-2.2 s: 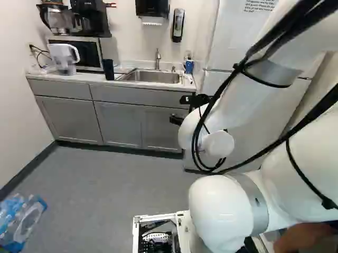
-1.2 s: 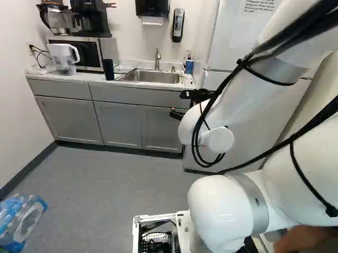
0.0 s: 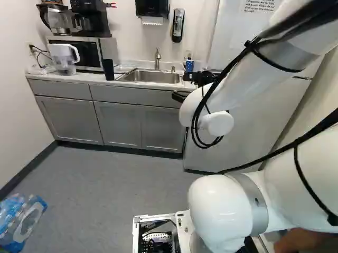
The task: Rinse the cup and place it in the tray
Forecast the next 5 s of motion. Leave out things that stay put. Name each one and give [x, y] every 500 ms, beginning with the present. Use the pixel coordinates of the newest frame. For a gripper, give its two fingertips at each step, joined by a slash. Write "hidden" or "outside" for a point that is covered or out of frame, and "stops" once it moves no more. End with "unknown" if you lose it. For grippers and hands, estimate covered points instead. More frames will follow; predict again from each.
black robot gripper: [175, 91]/[206, 94] [176, 84]/[207, 87] [176, 77]/[207, 80] [176, 70]/[207, 73] [176, 63]/[208, 67] [175, 59]/[208, 62] [175, 55]/[207, 58] [174, 53]/[206, 56] [172, 50]/[204, 53] [171, 45]/[203, 48] [169, 40]/[201, 43]

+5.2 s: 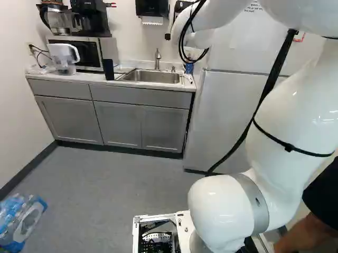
dark plastic cup: [108, 70] [108, 70] [108, 70] [110, 70] [112, 71] [122, 72] [125, 74] [125, 76] [126, 78] [128, 81] [130, 84]
metal faucet handle: [157, 51] [157, 51] [157, 51] [160, 51] [163, 52] [174, 53] [180, 54] [182, 54] [185, 55] [190, 56] [194, 58]

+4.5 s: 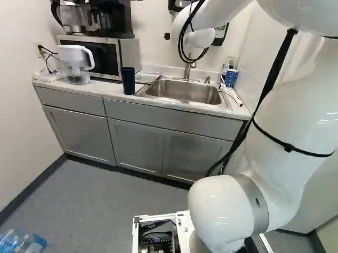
dark plastic cup: [128, 81] [130, 84] [129, 87] stops
metal faucet handle: [190, 56] [194, 58] [197, 59] stops
black robot gripper: [168, 37]/[201, 41] [168, 37]/[201, 41] [168, 37]/[201, 41] [169, 38]/[201, 41] [170, 41]/[201, 44] [172, 47]/[201, 50] [174, 52]/[201, 55] [175, 55]/[200, 58] [176, 56]/[200, 59] [176, 54]/[199, 56] [177, 52]/[199, 54]

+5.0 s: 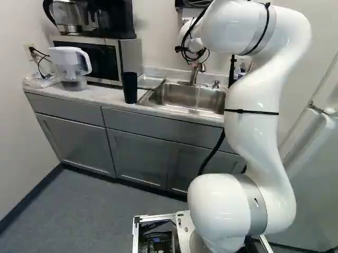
black robot gripper: [177, 52]/[199, 54] [180, 53]/[204, 56] [183, 54]/[208, 57] [186, 55]/[212, 58] [189, 63]/[216, 66] [192, 72]/[219, 74] [194, 79]/[220, 81] [190, 82]/[216, 83] [186, 85]/[211, 85] [180, 86]/[204, 86] [171, 87]/[196, 86]

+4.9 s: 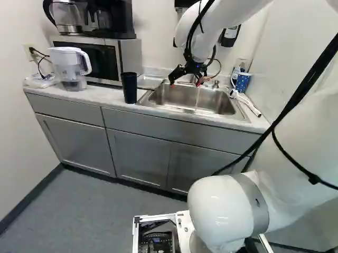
black robot gripper: [173, 87]/[198, 86] [164, 87]/[188, 85] [155, 88]/[179, 85] [145, 88]/[169, 84] [136, 90]/[161, 85] [130, 92]/[156, 86] [126, 92]/[152, 87] [122, 91]/[149, 87] [120, 90]/[147, 87] stops

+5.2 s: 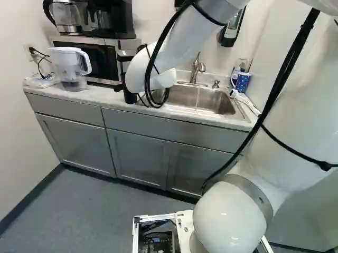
dark plastic cup: [129, 87] [129, 87] [129, 87] [129, 87] [130, 87] [130, 87] [134, 81] [144, 76] [153, 71] [163, 68] [171, 69]
black robot gripper: [117, 89]/[145, 87] [117, 88]/[145, 87] [118, 88]/[145, 87] [118, 87]/[145, 86] [120, 86]/[142, 86] [122, 85]/[139, 85] [127, 80]/[143, 80] [136, 75]/[152, 75] [145, 70]/[162, 70] [154, 66]/[171, 67] [163, 67]/[179, 68]

